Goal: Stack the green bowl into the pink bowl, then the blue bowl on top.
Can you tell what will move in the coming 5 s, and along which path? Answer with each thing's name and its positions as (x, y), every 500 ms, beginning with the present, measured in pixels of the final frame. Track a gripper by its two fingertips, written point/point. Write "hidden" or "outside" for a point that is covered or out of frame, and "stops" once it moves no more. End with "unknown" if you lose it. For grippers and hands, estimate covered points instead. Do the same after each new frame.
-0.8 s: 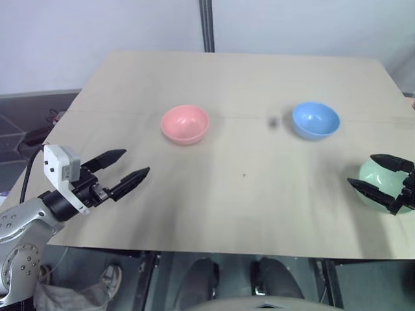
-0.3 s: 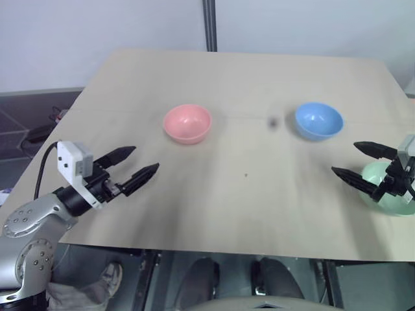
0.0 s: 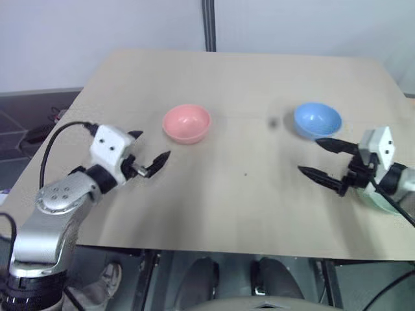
pink bowl: (186, 124) (185, 121) (205, 129) (241, 147) (255, 156) (253, 156) (252, 156) (253, 157) (253, 158) (248, 157) (249, 156)
green bowl: (390, 188) (390, 188) (390, 188) (388, 186) (387, 185) (387, 185) (376, 181) (321, 168) (265, 155) (247, 152) (249, 152)
blue bowl: (318, 121) (320, 120) (321, 119) (317, 119) (315, 119) (315, 119) (315, 118) (314, 117) (313, 116) (311, 115) (311, 111)
left gripper: (143, 132)/(171, 151) (170, 129)/(182, 144) (206, 140)/(212, 153) (241, 158)/(242, 179) (235, 139)/(240, 167) (208, 134)/(214, 168) (192, 146)/(193, 184) (185, 151)/(190, 187) (178, 156)/(186, 190) (175, 155)/(189, 185) (174, 153)/(191, 182)
right gripper: (315, 140)/(298, 167) (286, 134)/(271, 164) (286, 135)/(269, 164) (311, 145)/(288, 170) (343, 149)/(314, 168) (365, 161)/(334, 175) (363, 171)/(337, 181) (308, 168)/(292, 180) (254, 166)/(247, 178) (276, 128)/(264, 147) (296, 117)/(287, 126)

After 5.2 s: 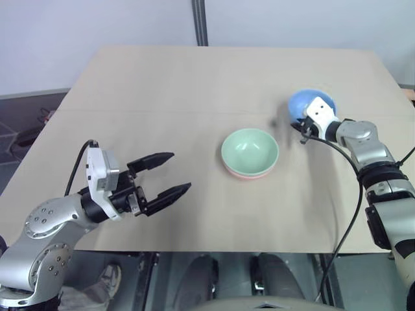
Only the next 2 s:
blue bowl: (312, 109) (292, 102) (262, 140) (253, 149) (255, 150)
left gripper: (174, 154)/(191, 183) (173, 154)/(190, 183) (173, 150)/(190, 177) (167, 152)/(186, 177) (158, 152)/(178, 175)
right gripper: (296, 119)/(290, 124) (279, 121)/(272, 127) (262, 144)/(252, 161) (292, 146)/(277, 173) (333, 162)/(315, 183)

